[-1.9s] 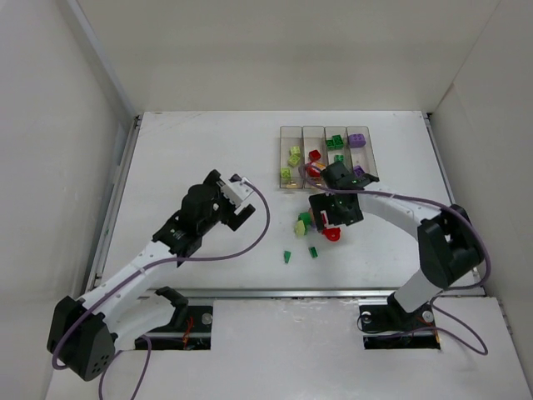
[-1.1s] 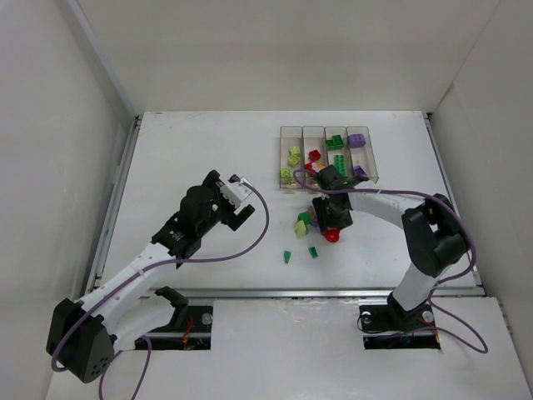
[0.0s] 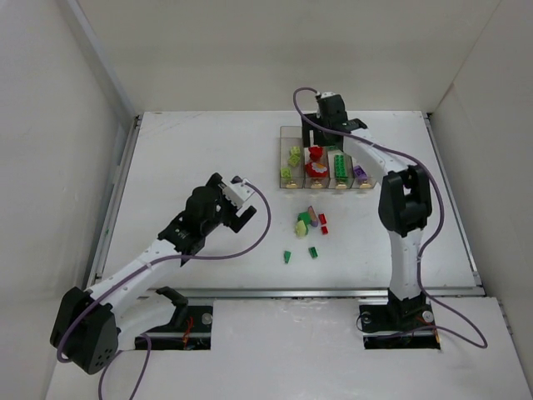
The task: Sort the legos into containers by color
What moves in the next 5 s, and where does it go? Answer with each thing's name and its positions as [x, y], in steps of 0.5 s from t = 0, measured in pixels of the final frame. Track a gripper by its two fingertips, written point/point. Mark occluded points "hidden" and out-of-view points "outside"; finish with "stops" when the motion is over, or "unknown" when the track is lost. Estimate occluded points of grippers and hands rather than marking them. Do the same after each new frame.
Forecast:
small green wedge lego: [286, 257] [286, 257] [286, 257] [286, 257] [287, 257] [311, 212] [336, 167] [331, 162] stops
robot's left gripper: [223, 187]/[246, 210] [225, 189]/[247, 211] [216, 186]/[242, 205] [205, 193]/[234, 207] [204, 192]/[233, 205] [207, 192]/[236, 206] [210, 189]/[236, 206] [216, 186]/[240, 205] [216, 184]/[242, 203] [217, 189]/[242, 208] [217, 189]/[242, 208]
robot's right gripper: [306, 142]/[329, 139] [306, 161]/[327, 154] [281, 236]/[298, 224] [282, 256]/[296, 251] [285, 257]/[288, 256] [293, 196]/[297, 195] [334, 161]/[346, 159] [324, 165]/[345, 158] [305, 254]/[323, 245] [304, 252]/[312, 248] [302, 254]/[318, 245]

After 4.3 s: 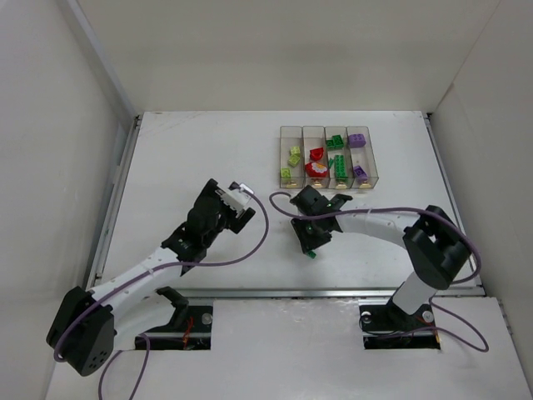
small green lego brick: [311, 253] [313, 256] [315, 257] [315, 248] [335, 183] [340, 159] hidden hidden hidden hidden [340, 156]
lime lego: hidden hidden [300, 227] [300, 227] [300, 227] [300, 227] [300, 227] hidden hidden hidden [281, 198]
large green stepped lego: hidden hidden hidden [305, 221] [305, 221] [305, 221] [305, 221] hidden [306, 222] [298, 203] [288, 190]
purple lego with orange face: hidden hidden hidden hidden [312, 217] [312, 217] [312, 217] [313, 217] [314, 217] [307, 200] [300, 185]
robot's left gripper: [217, 189]/[242, 208] [217, 189]/[242, 208] [217, 188]/[242, 208] [216, 190]/[241, 210] [236, 193]/[255, 218] [279, 187]/[287, 217] [299, 209]/[303, 238] [300, 222]/[302, 234] [304, 222]/[306, 230] [303, 220]/[305, 228] [285, 192]/[286, 202]
robot's right gripper: [304, 252]/[312, 248] [306, 252]/[312, 249] [307, 257]/[320, 250] [312, 252]/[315, 251] [338, 159]/[342, 159] [331, 148]/[351, 147] [333, 153]/[354, 153] [334, 171]/[355, 170] [335, 170]/[356, 169] [335, 172]/[358, 169] [325, 170]/[341, 156]

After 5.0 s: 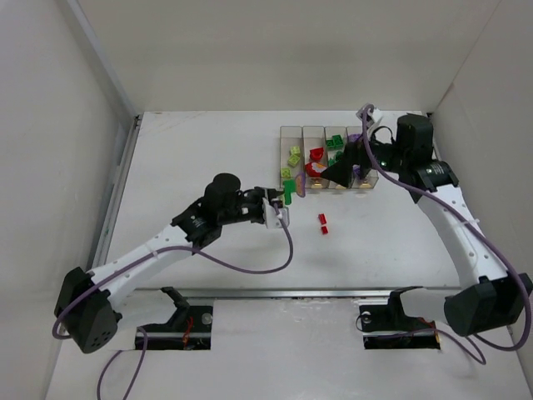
lime lego: [281, 198] [280, 200] [277, 202] [276, 201] [275, 198] hidden [293, 168] [294, 170] [295, 171] [295, 171] hidden
large green stepped lego: [288, 190] [287, 191] [285, 193] [293, 193] [306, 192] [327, 172] [334, 167] [325, 170] [307, 176] hidden hidden
purple lego with orange face: [300, 185] [299, 186] [296, 188] [304, 189] [317, 188] [337, 171] [343, 167] [334, 170] [317, 175] [310, 178] [309, 179]
robot's left gripper: [284, 194]/[285, 204] [283, 196]/[284, 207] [282, 196]/[283, 206] [279, 197]/[281, 207] [276, 194]/[278, 204] [290, 168]/[294, 177] [288, 153]/[299, 172] [287, 148]/[293, 180] [302, 160]/[302, 195] [302, 169]/[302, 204] [301, 173]/[303, 195]
robot's right gripper: [321, 172]/[335, 158] [295, 182]/[303, 171] [294, 186]/[299, 181] [298, 187]/[300, 185] [316, 186]/[320, 185] [336, 169]/[343, 168] [343, 164]/[351, 163] [335, 165]/[342, 163] [311, 174]/[317, 172] [306, 176]/[311, 174] [304, 177]/[310, 174]

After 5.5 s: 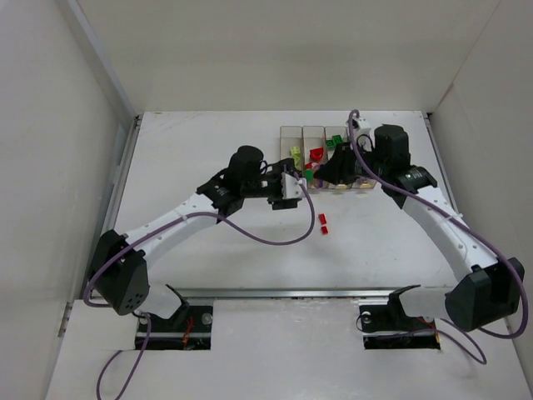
large green stepped lego: [308, 177] [321, 171] [349, 159] [378, 147] [380, 146] [347, 160] [334, 167] [333, 169] [333, 169] hidden hidden
purple lego with orange face: [318, 177] [330, 173] [355, 162] [381, 151] [384, 150] [355, 160] [343, 167] [342, 169] [346, 165] [357, 159] [361, 158]
robot's left gripper: [301, 175]/[302, 197] [294, 177]/[297, 198] [310, 162]/[316, 181] [346, 147]/[354, 163] [337, 152]/[347, 178] [332, 134]/[335, 170] [333, 158]/[331, 179] [337, 160]/[336, 175] [335, 164]/[335, 174] [310, 149]/[313, 158] [324, 145]/[326, 153]
robot's right gripper: [315, 173]/[321, 172] [327, 168]/[333, 168] [359, 154]/[367, 155] [388, 141]/[398, 143] [385, 145]/[396, 146] [345, 160]/[352, 157] [339, 165]/[345, 161] [339, 168]/[345, 165] [340, 168]/[346, 166] [352, 149]/[360, 149] [357, 152]/[382, 154]

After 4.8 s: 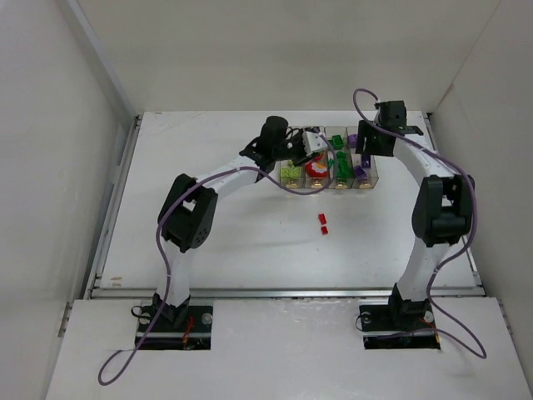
small red lego brick: [322, 218] [322, 218] [322, 218] [322, 218] [322, 219] [318, 220] [344, 168] [338, 150] [321, 152] stops
robot's left gripper: [317, 145]/[320, 154] [343, 149]/[345, 157] [333, 140]/[344, 166] [281, 131]/[306, 153] [240, 185]/[267, 201] [228, 199]/[255, 213] stops
robot's right gripper: [357, 151]/[376, 153] [363, 135]/[391, 137] [371, 135]/[400, 136] [324, 191]/[350, 185] [309, 215]/[332, 208] [314, 218]/[318, 217] [321, 160]/[325, 159] [340, 149]/[344, 149] [307, 153]/[326, 152] [297, 171]/[318, 164] [310, 232]/[328, 227]

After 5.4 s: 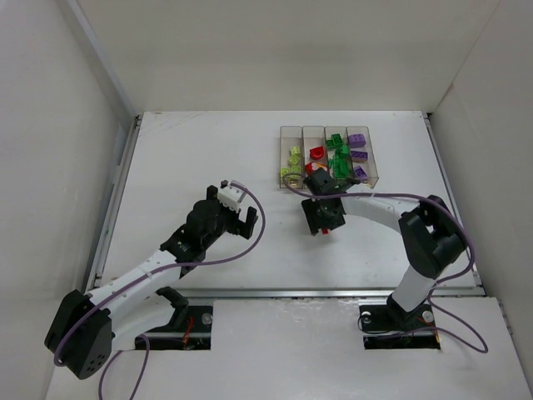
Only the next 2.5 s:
tiny red lego brick: [324, 230] [321, 233] hidden [320, 148] stops
robot's left gripper: [230, 201]/[257, 216] [230, 200]/[257, 215] [230, 200]/[257, 215] [231, 200]/[257, 215] [231, 200]/[257, 215] [217, 195]/[247, 205]
robot's right gripper: [314, 233]/[329, 229] [314, 228]/[318, 227] [313, 138]/[316, 138] [307, 133]/[330, 130] [400, 121]/[431, 131] [446, 156]/[474, 178]

